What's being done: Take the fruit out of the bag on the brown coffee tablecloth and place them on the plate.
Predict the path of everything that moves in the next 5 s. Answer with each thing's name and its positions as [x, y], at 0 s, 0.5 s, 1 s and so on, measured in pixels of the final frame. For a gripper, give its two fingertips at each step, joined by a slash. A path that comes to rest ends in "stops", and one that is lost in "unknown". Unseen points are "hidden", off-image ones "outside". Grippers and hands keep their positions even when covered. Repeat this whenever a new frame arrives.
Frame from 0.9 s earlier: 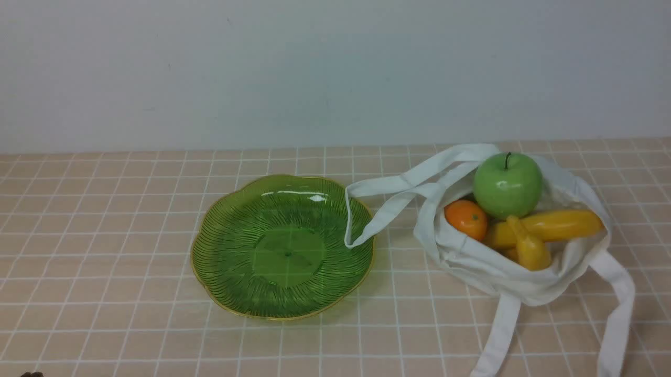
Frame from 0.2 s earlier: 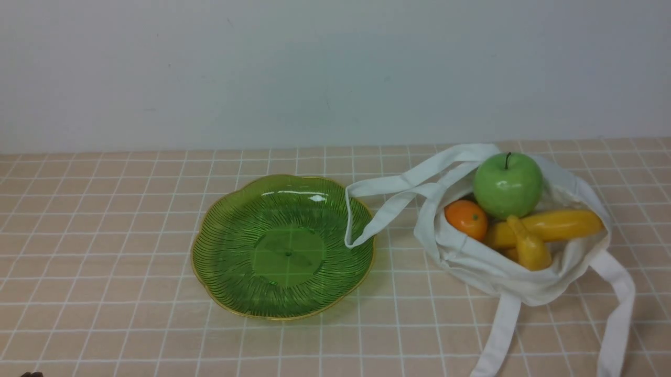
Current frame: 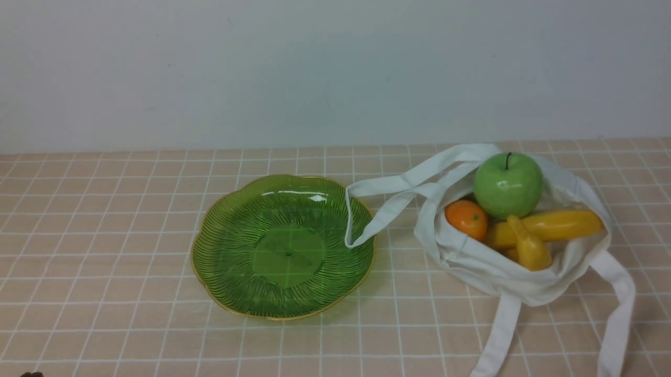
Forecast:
yellow banana: [527, 243] [527, 243] [527, 243] [527, 243] [527, 243] [532, 241] [543, 223] [496, 190] [382, 190] [275, 232] [273, 250]
yellow banana: [545, 227] [545, 227] [545, 227] [545, 227] [545, 227] [533, 222] [525, 199] [538, 205] [549, 223] stops
green apple: [507, 185] [507, 185] [507, 185] [507, 185] [507, 185] [495, 182] [486, 171] [500, 176] [514, 187] stops
robot's right gripper: outside outside outside [626, 213]/[634, 213] [499, 227]/[543, 215] [512, 226]/[521, 224] [540, 173]/[549, 170] [514, 161]/[522, 161] [379, 117]/[385, 118] [269, 193]/[279, 193] [274, 164]/[301, 161]

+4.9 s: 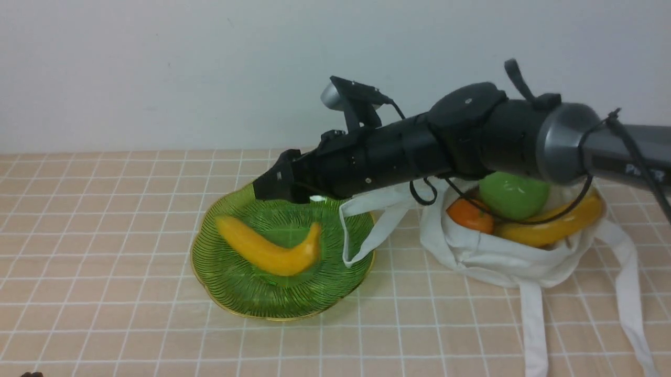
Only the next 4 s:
yellow banana: [270, 250] [281, 250] [291, 249] [298, 249] stops
robot's right gripper: [259, 189]/[287, 187] [521, 38]/[522, 38] outside outside outside outside outside stops

